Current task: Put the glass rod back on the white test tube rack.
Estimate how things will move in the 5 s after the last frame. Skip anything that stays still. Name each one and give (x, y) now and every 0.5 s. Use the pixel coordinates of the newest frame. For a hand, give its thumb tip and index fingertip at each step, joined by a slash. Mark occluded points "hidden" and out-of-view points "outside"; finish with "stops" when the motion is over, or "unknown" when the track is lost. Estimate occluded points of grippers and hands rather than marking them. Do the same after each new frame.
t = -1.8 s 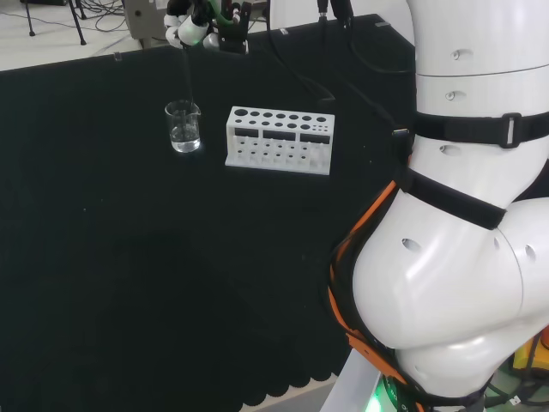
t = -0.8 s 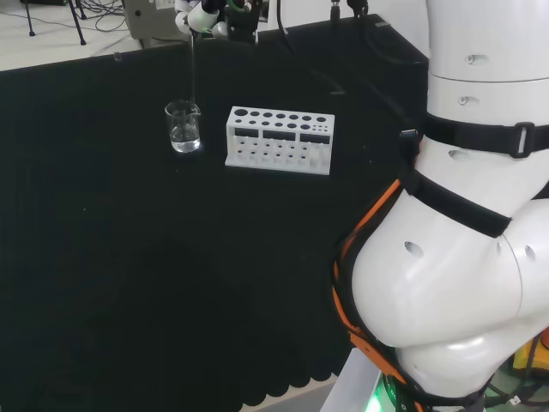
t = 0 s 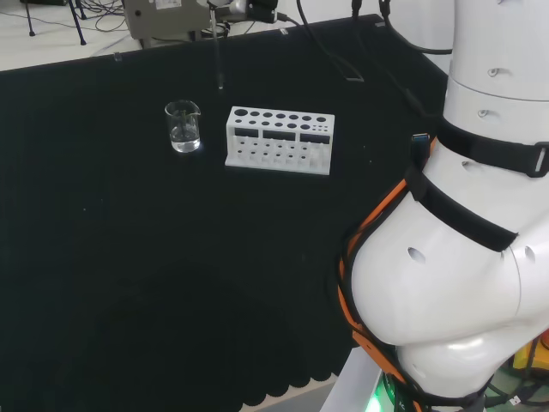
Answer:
clear glass rod: (216, 35) (236, 37) (255, 37) (272, 37) (281, 37) (285, 39) (287, 42) (285, 46) (276, 51) (275, 55) (275, 59)
five-fingered robot hand: (214, 0)/(207, 3) (233, 1)/(226, 1) (252, 1)/(245, 2) (270, 1)/(263, 2) (279, 1)/(272, 2) (283, 3)/(276, 4) (286, 5)/(278, 7) (283, 9)/(275, 10) (275, 14)/(268, 16) (274, 19)/(266, 21) (274, 22)/(266, 25)

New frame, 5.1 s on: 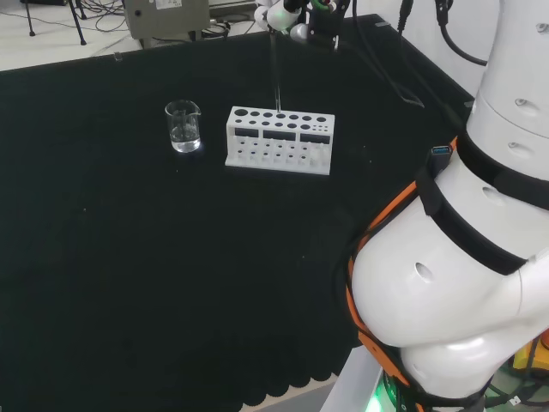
clear glass rod: (275, 60) (275, 66) (273, 70) (274, 76) (277, 82) (280, 88) (281, 92) (281, 96) stops
five-fingered robot hand: (274, 23)/(266, 26) (273, 32)/(265, 34) (272, 37)/(264, 39) (273, 42)/(266, 45) (277, 48)/(270, 51) (281, 55)/(274, 57) (283, 59)/(276, 62) (284, 64)/(277, 66) (283, 64)/(276, 67) (281, 63)/(274, 65) (286, 60)/(279, 63)

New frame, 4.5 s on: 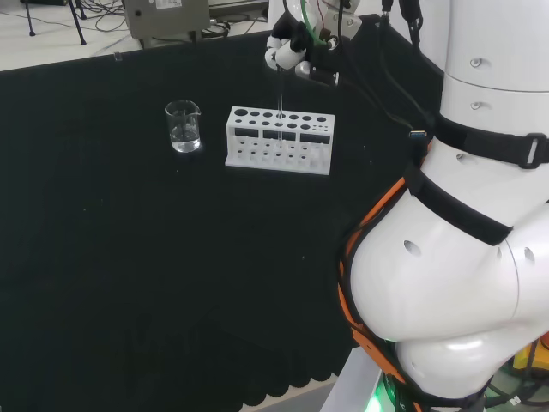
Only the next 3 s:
five-fingered robot hand: (281, 63)/(274, 65) (286, 60)/(279, 63) (289, 61)/(281, 64) (288, 64)/(280, 67) (288, 67)/(281, 70) (292, 69)/(285, 73) (296, 64)/(288, 69)

